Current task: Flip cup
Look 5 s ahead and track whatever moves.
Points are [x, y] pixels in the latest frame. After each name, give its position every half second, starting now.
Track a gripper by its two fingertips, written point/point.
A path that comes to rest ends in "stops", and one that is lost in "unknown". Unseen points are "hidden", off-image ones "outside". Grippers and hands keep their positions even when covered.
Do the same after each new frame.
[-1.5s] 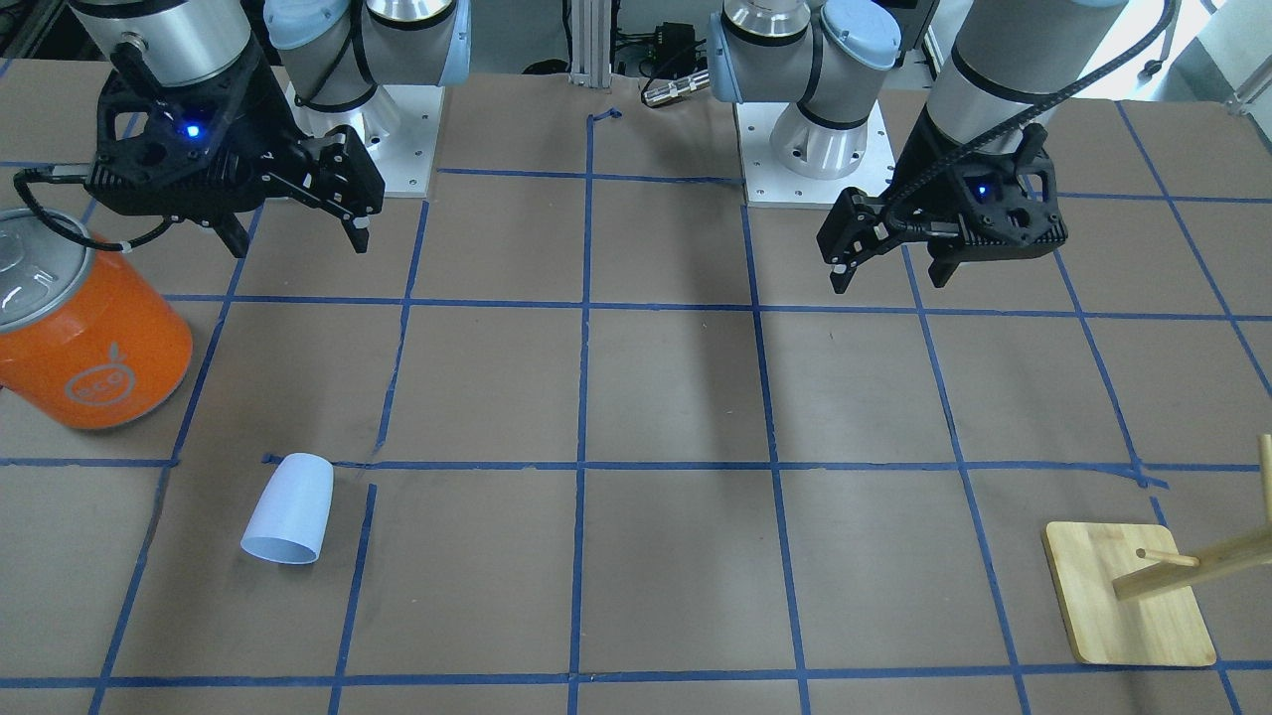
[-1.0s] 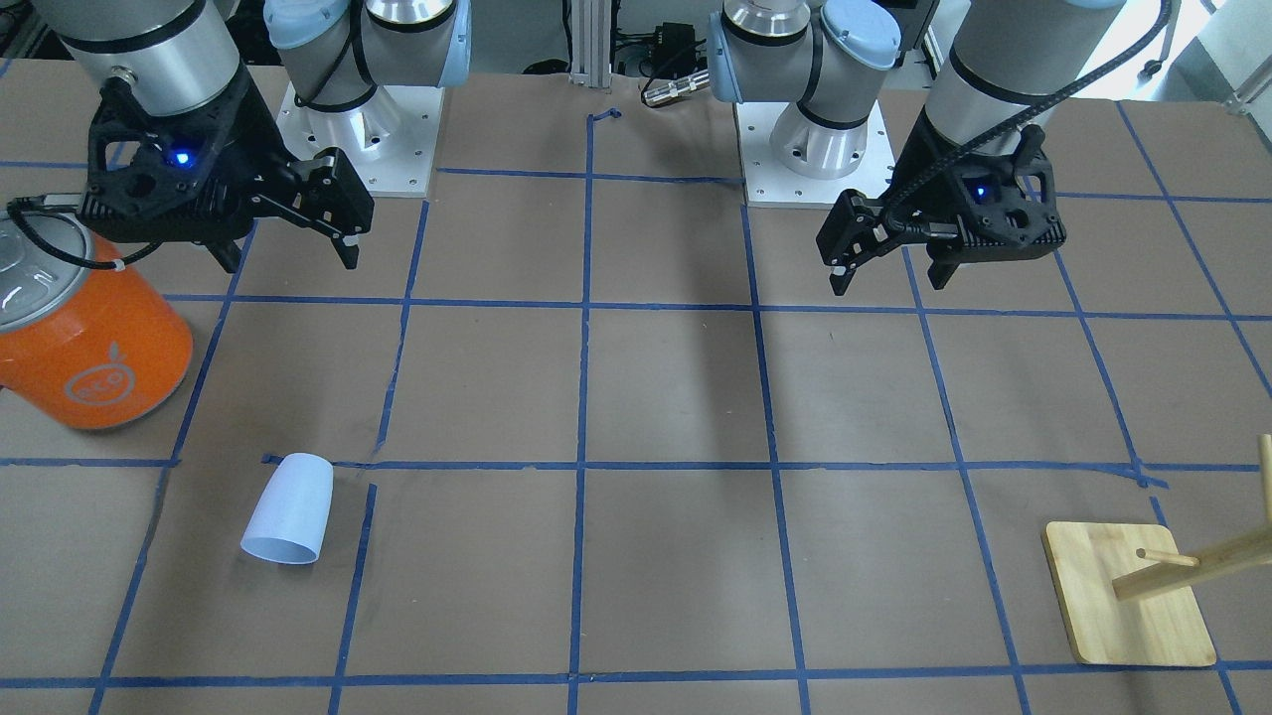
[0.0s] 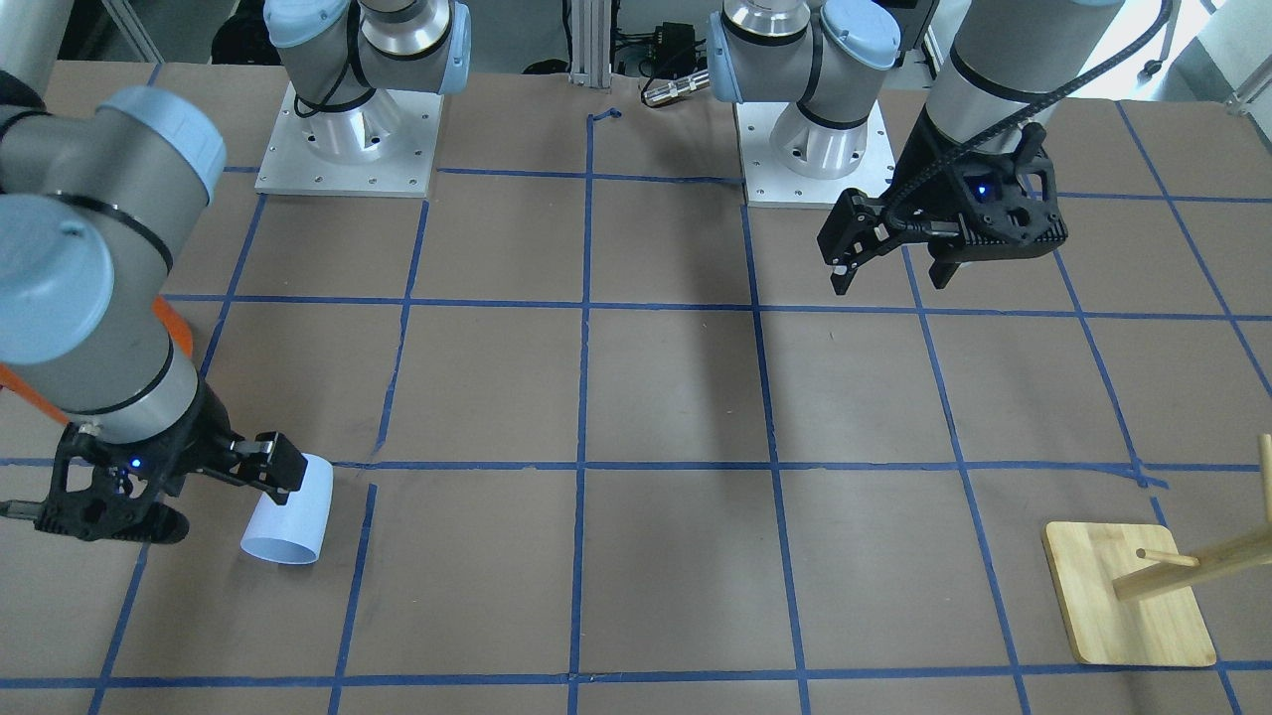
light blue cup: [288, 508] [288, 508] [288, 508] [289, 508] [291, 508] [314, 505] [350, 499] [387, 493] [459, 484] [538, 474] [616, 464]
robot's left gripper: [930, 283]/[840, 290] [938, 287]/[848, 294] [949, 285]/[857, 292] [945, 276]/[853, 282] [945, 277]/[853, 283] [947, 284]/[855, 290] [942, 265]/[848, 270] [938, 239]/[841, 239] [949, 249]/[852, 249] [954, 251]/[859, 255] [966, 246]/[872, 254]
robot's right gripper: [279, 502]/[182, 494] [293, 533]/[206, 525] [300, 535]/[220, 526] [321, 536]/[242, 532] [328, 539]/[250, 536] [332, 539]/[256, 537] [327, 540]/[261, 539] [397, 524]/[327, 531] [570, 471]/[505, 492] [655, 457]/[603, 493] [665, 454]/[635, 502]

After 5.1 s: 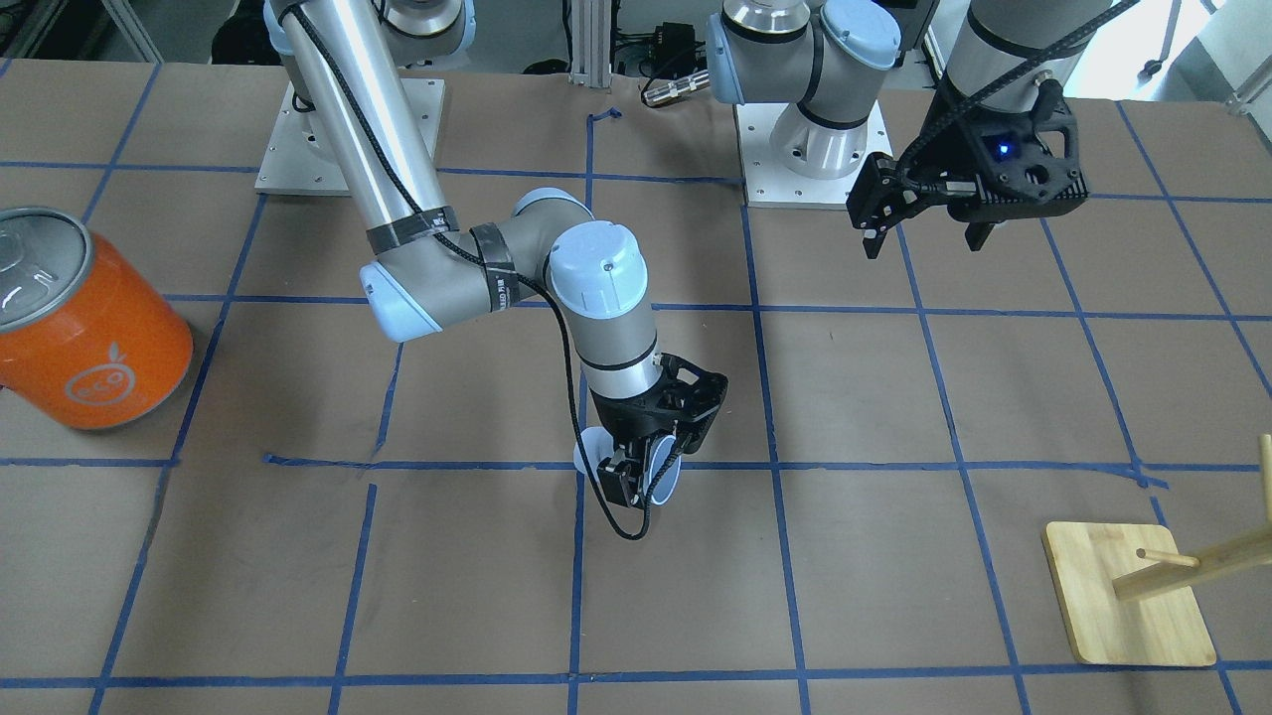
robot's left gripper: [966, 246]/[872, 254] [963, 252]/[870, 260] [957, 258]/[865, 265] [963, 259]/[869, 267] [961, 278]/[868, 286] [955, 300]/[863, 308] [902, 371]/[817, 373] [808, 456]/[733, 449] [724, 470]/[654, 458] [688, 468]/[623, 456] [665, 466]/[616, 459]
robot's right gripper: [666, 452]/[639, 501] [671, 434]/[662, 485] [660, 437]/[655, 486] [659, 442]/[655, 491] [660, 432]/[652, 490] [626, 391]/[590, 450] [509, 320]/[433, 366] [393, 277]/[290, 303] [318, 297]/[206, 312] [312, 296]/[201, 306] [307, 297]/[197, 298]

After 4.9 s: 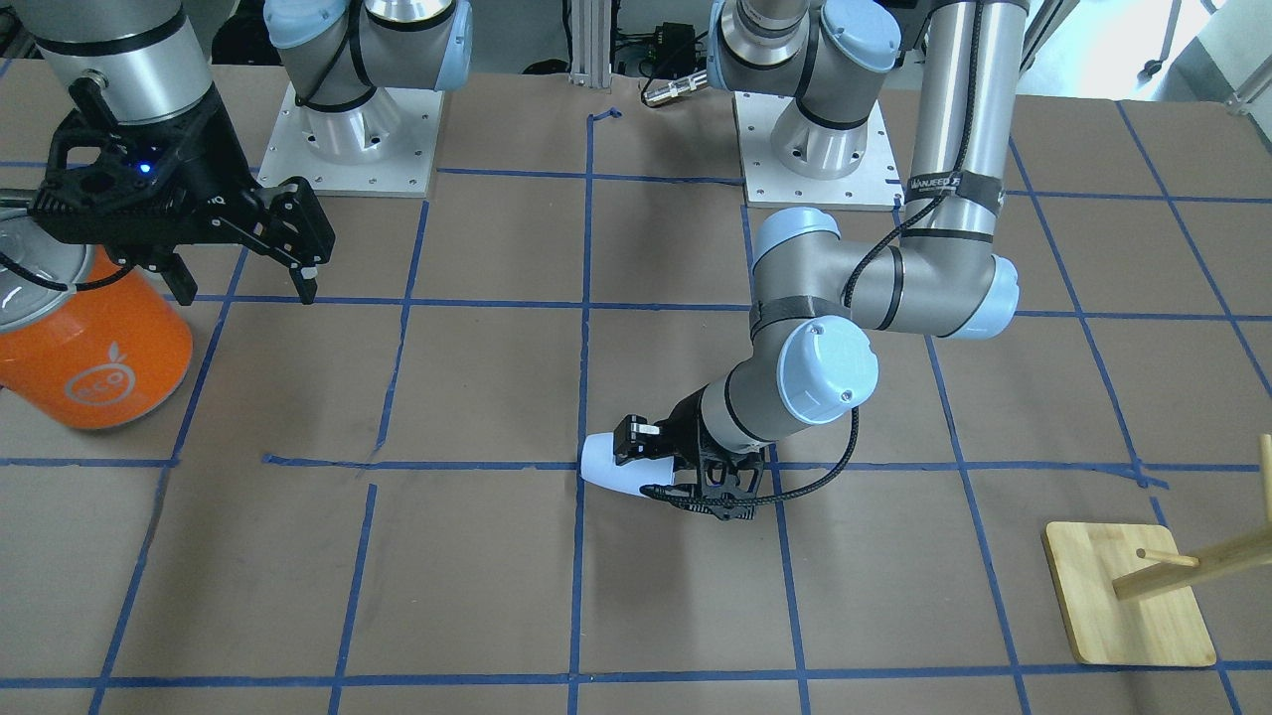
light blue cup: [630, 465] [637, 477] [644, 488] [647, 487] [648, 487] [650, 482] [658, 471] [670, 464] [700, 477] [729, 490] [824, 534]
robot's left gripper: [670, 467]/[615, 458] [655, 473]/[624, 472] [674, 498]/[672, 498] [678, 507]/[669, 507] [690, 521]/[623, 500] [685, 525]/[622, 487] [670, 503]/[628, 479] [655, 490]/[640, 485] [672, 492]/[662, 490] [693, 491]/[686, 490] [765, 531]/[756, 529]
robot's right gripper: [307, 297]/[196, 298] [311, 300]/[202, 297] [313, 302]/[206, 298] [314, 302]/[207, 299] [314, 302]/[208, 300] [317, 302]/[210, 300] [319, 302]/[213, 300] [325, 303]/[221, 301] stops

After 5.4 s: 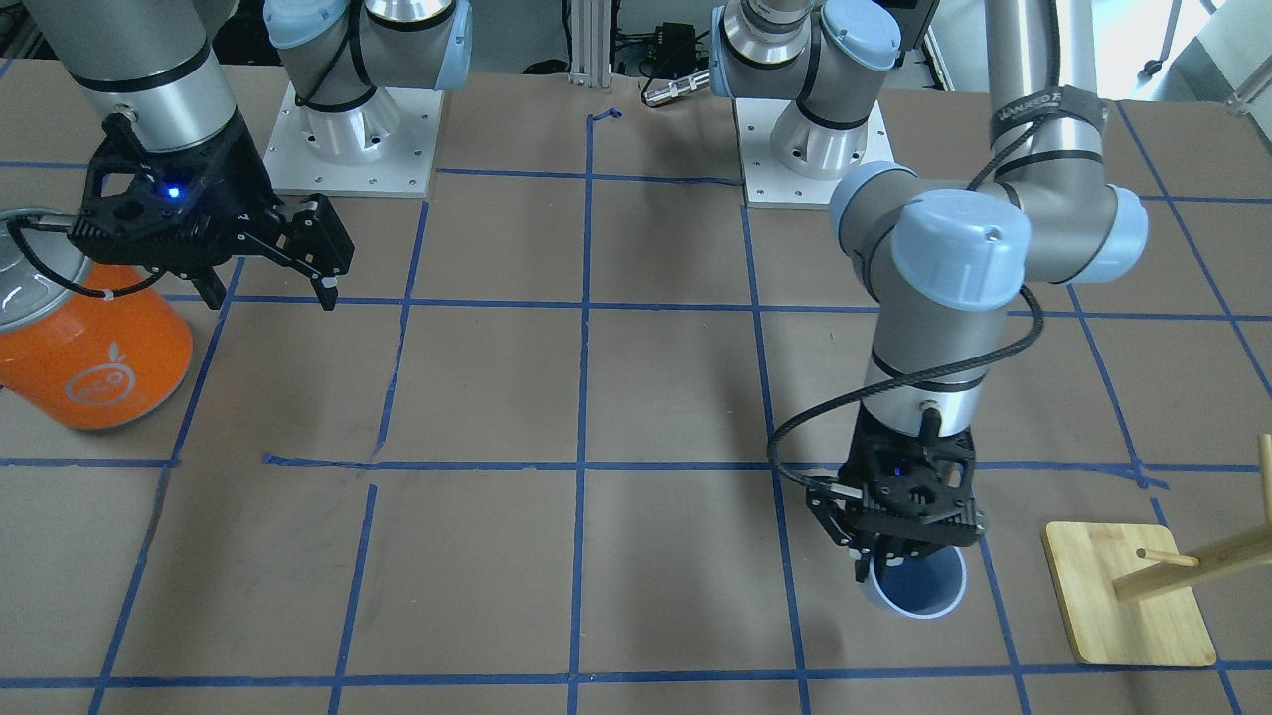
light blue cup: [914, 576] [923, 570] [932, 563] [931, 556] [921, 548] [912, 540] stops
robot's left gripper: [866, 577]/[857, 576] [932, 591]/[923, 589] [913, 567]/[905, 565] [902, 562]/[894, 561] [893, 561]/[886, 560] [914, 547]/[860, 534] [972, 495]/[884, 481] [961, 403]/[870, 397] [921, 355]/[828, 347] [911, 330]/[818, 322] [907, 318]/[815, 314]

